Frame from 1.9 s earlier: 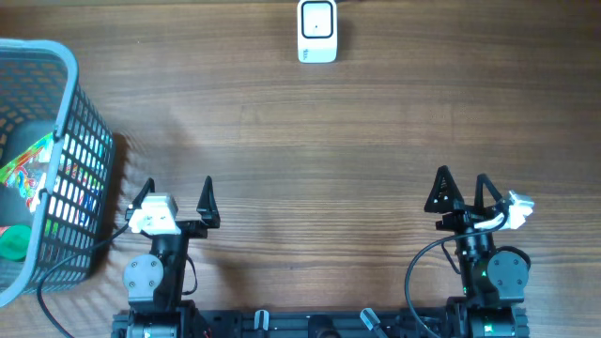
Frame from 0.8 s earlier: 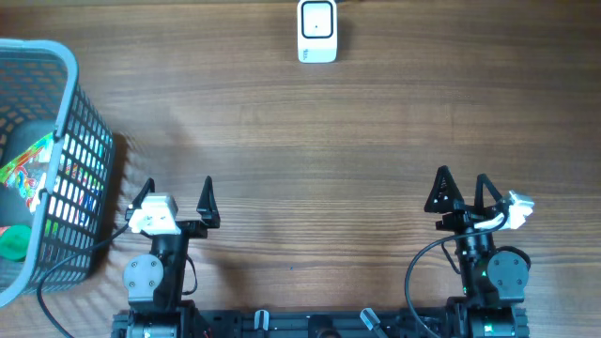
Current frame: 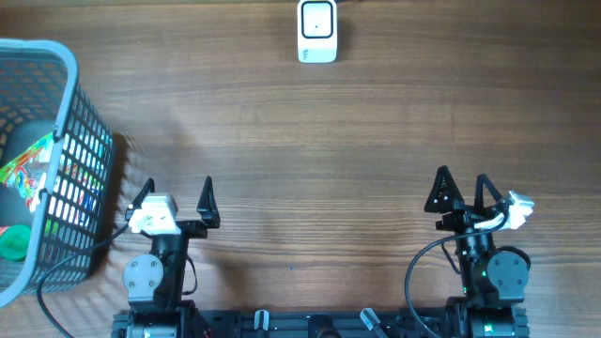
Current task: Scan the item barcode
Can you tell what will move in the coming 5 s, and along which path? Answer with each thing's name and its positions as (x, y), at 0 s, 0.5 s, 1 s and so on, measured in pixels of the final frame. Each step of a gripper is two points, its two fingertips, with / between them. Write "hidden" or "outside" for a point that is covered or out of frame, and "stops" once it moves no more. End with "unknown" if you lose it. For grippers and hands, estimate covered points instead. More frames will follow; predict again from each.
robot's left gripper: (155, 180)/(205, 179) (155, 180)/(205, 179) (155, 180)/(205, 179) (155, 180)/(205, 179) (171, 183)/(216, 183) (166, 166)/(213, 165) (191, 149)/(234, 162) (200, 115)/(239, 124) (148, 61)/(191, 48) outside outside

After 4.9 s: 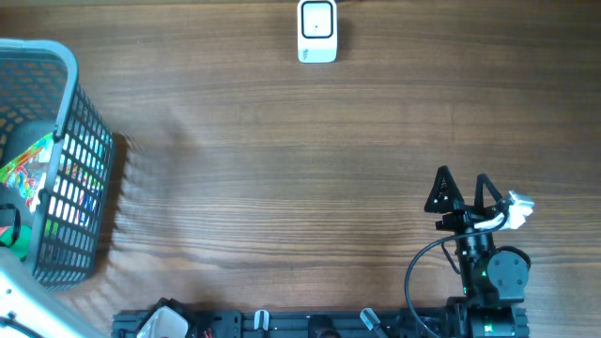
small jar with green lid: (15, 242) (15, 242) (15, 242) hidden hidden hidden hidden (220, 69) (254, 105) (277, 127) (277, 125)
robot's left gripper: outside (4, 252)/outside (17, 272)/(8, 224) (31, 273)/(22, 228) (47, 272)/(41, 241) (47, 264)/(40, 237) outside (107, 77)/(102, 40) (250, 120)/(269, 95) (265, 140)/(281, 113) (247, 123)/(273, 81)

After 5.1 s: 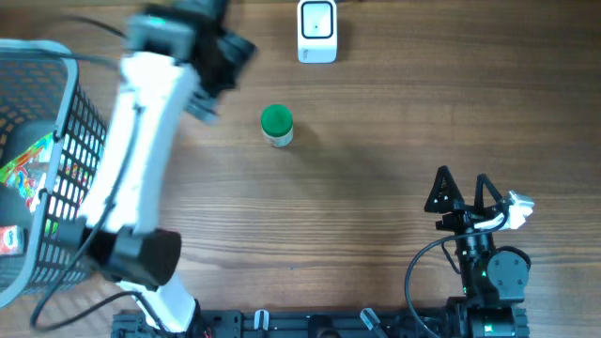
white Hansaplast packet: (56, 196) (56, 196) (56, 196) (56, 196) (54, 195) (52, 193) (26, 172) (60, 121) (243, 128) (333, 146) (341, 155)
robot's left gripper: (212, 109)/(241, 64) outside (9, 225)/(23, 172) (24, 215)/(46, 169) (50, 220)/(71, 179) (53, 214)/(69, 182) outside/(12, 151) outside (246, 100)/(281, 86) (326, 157)/(359, 154) (295, 109)/(342, 101)

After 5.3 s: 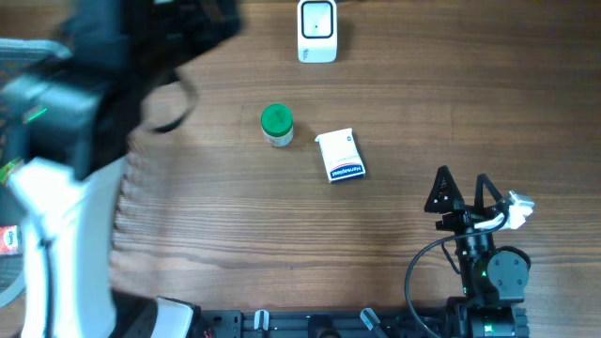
colourful Haribo bag: (51, 180) (51, 180) (51, 180) (51, 180) (52, 179) (55, 159) (76, 93) (271, 159) (266, 192) (262, 197) (262, 199)
robot's left gripper: (168, 30)/outside outside outside (20, 205)/(45, 163) (44, 197)/(76, 164) (55, 194)/(56, 194) (8, 95)/(8, 95) (275, 172)/(276, 172) (248, 189)/(280, 191) (265, 179)/(265, 179) (262, 194)/(262, 194)

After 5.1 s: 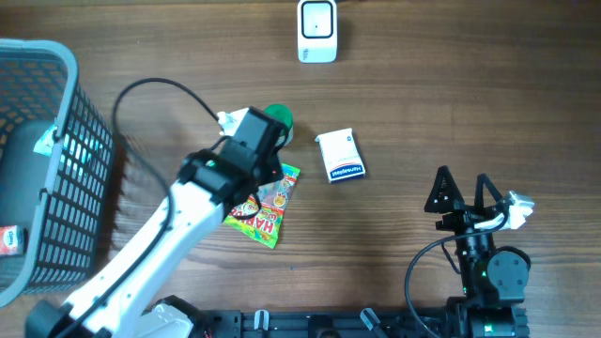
colourful Haribo bag: (262, 199) (257, 204) (254, 208) stops
teal wipes packet: (67, 146) (67, 146) (67, 146) (67, 146) (67, 146) (67, 148) (64, 155) (59, 167) (58, 171) (50, 165) (30, 148)
robot's left gripper: (261, 163)/(261, 163) (256, 205)/(256, 205) (231, 197)/(267, 183) (12, 163)/(43, 99) outside/(6, 140) (51, 160)/(79, 124) (61, 167)/(84, 141) (10, 155)/(29, 138) (35, 181)/(72, 147) (52, 184)/(87, 154) (66, 176)/(81, 165)

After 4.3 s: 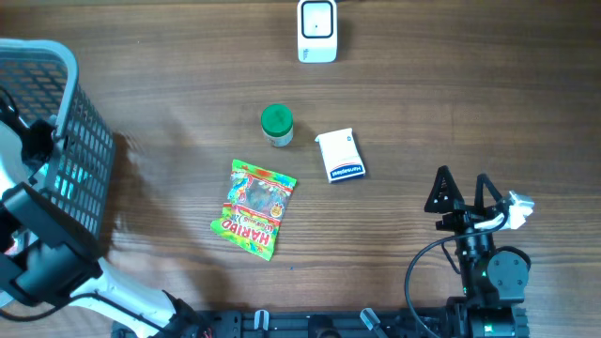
teal wipes packet: (57, 171) (37, 154) (16, 136) (262, 58) (390, 141) (403, 167) stops
grey plastic basket: (45, 169) (45, 169) (45, 169) (45, 169) (45, 169) (45, 169) (45, 169) (45, 169) (42, 169) (35, 170) (33, 170)
robot's left gripper: (38, 175)/(74, 143) (65, 177)/(82, 163) (11, 137)/(28, 123) (261, 64)/(282, 63) (393, 150)/(411, 152) (369, 139)/(415, 138) (116, 81)/(176, 50) outside (10, 246)/(16, 196) outside/(3, 202) outside

